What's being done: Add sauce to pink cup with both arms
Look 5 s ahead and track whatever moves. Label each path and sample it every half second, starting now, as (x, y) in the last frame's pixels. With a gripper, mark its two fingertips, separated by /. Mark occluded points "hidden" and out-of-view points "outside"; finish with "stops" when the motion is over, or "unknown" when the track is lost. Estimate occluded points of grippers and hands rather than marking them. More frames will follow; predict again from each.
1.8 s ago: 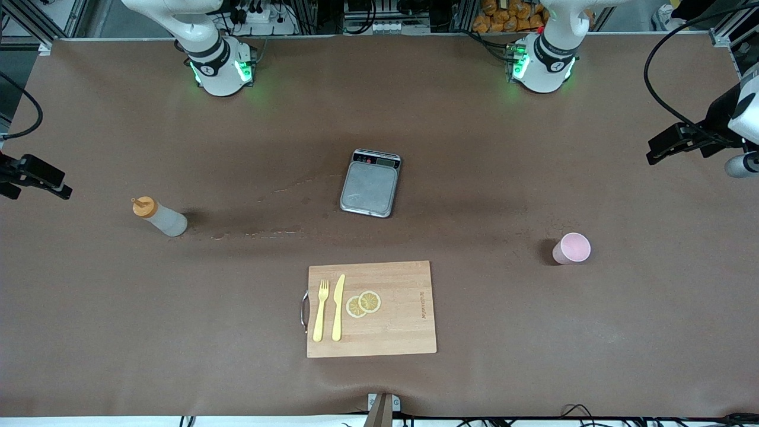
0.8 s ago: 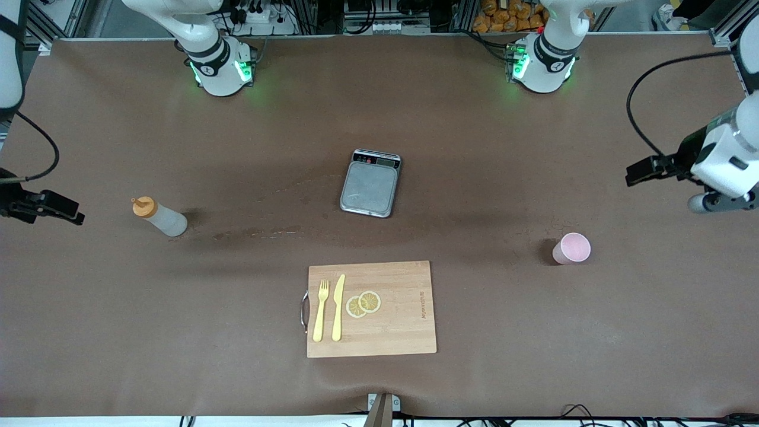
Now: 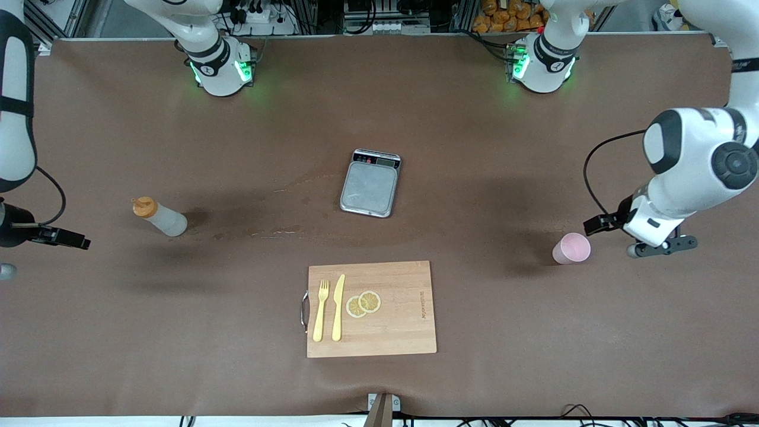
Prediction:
pink cup: (572, 248) (572, 248) (572, 248) (571, 247) (558, 244) (522, 232) (459, 209) (407, 190) (379, 183) (368, 186) (367, 185)
robot's left gripper: (588, 233)/(622, 227) (576, 243)/(608, 237) (576, 247)/(602, 241) (580, 245)/(589, 243) (582, 248)/(582, 247) (542, 231)/(543, 231) (466, 202)/(467, 201) (416, 181)/(417, 181) (390, 174)/(391, 174) (380, 177)/(380, 176) (377, 176)/(378, 176)
robot's right gripper: (48, 240)/(86, 245) (49, 238)/(82, 244) (65, 223)/(83, 237) (93, 212)/(102, 233) (117, 207)/(117, 235) (138, 203)/(134, 233) (151, 199)/(148, 229) (164, 200)/(163, 230) (171, 206)/(171, 223) (167, 209)/(167, 222) (161, 212)/(162, 225)

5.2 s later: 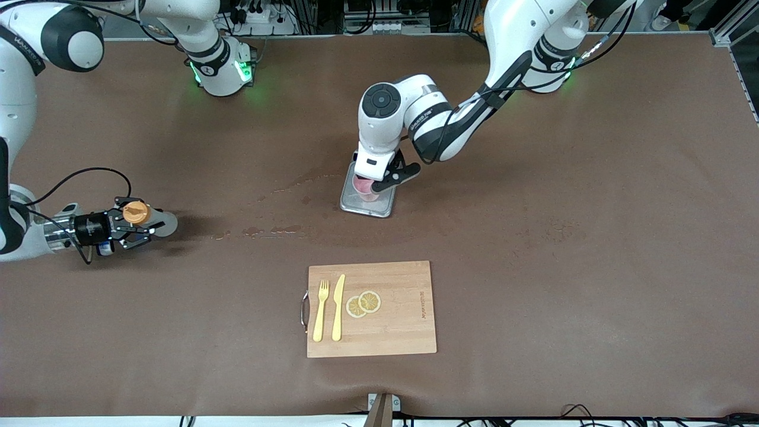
sauce bottle with orange cap: (151, 219) (161, 217) (171, 216) (200, 215) (236, 212) (267, 207) (291, 203) (303, 201) (310, 199) (315, 196) (317, 194)
robot's left gripper: (377, 176)/(378, 176) (372, 186)/(383, 179) (398, 211)/(427, 192) (476, 245)/(510, 229) (532, 254)/(570, 243) (580, 241)/(622, 234) (612, 225)/(656, 215) (634, 212)/(679, 200) (648, 189)/(696, 179) (652, 178)/(699, 169) (640, 169)/(688, 161)
robot's right gripper: (163, 210)/(166, 223) (173, 207)/(177, 220) (183, 206)/(187, 219) (207, 204)/(211, 218) (240, 201)/(244, 215) (268, 197)/(270, 211) (288, 193)/(289, 206) (300, 193)/(300, 206) (298, 194)/(297, 206) (300, 189)/(300, 202) (305, 186)/(306, 198)

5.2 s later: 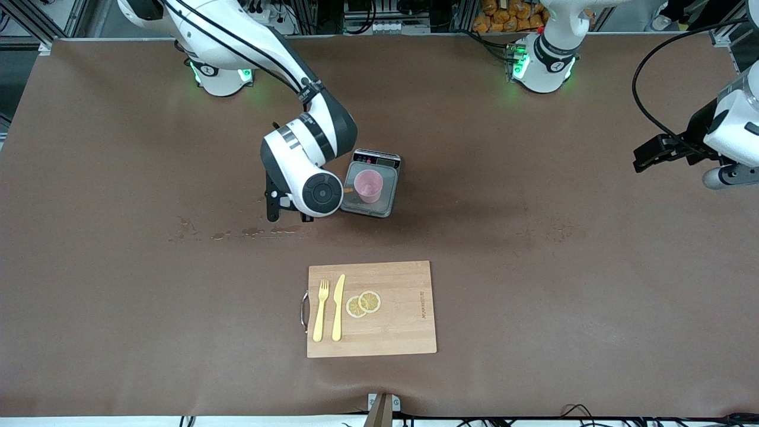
sauce bottle with orange cap: (318, 193) (297, 197) (245, 200) (208, 202) (175, 204) (145, 207) (154, 210) (164, 213) stops
robot's right gripper: (304, 187)/(304, 198) (288, 191)/(289, 203) (245, 192)/(248, 204) (194, 190)/(200, 202) (165, 190)/(171, 202) (157, 197)/(160, 208) (170, 204)/(172, 214) (176, 205)/(178, 216) (171, 199)/(176, 225) (149, 202)/(157, 234) (120, 204)/(129, 240)

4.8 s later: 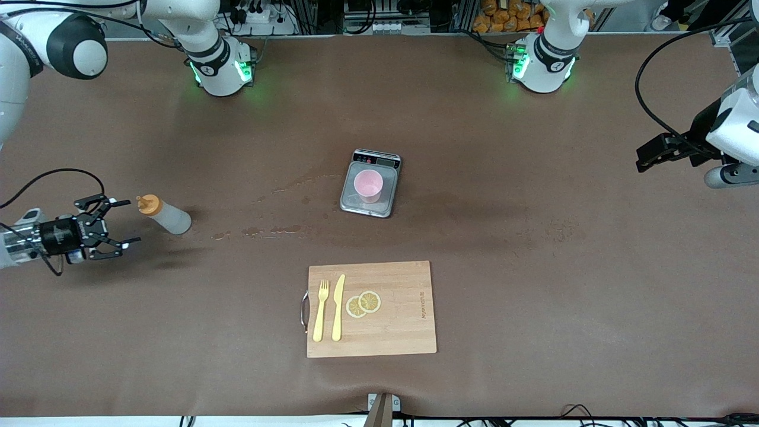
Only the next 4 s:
robot's right gripper: (130, 203)/(140, 237) (119, 203)/(129, 240) (126, 200)/(142, 235) (119, 196)/(145, 223) (114, 186)/(142, 212) (79, 196)/(114, 208) (88, 189)/(131, 193) (80, 180)/(127, 177) (52, 187)/(100, 183)

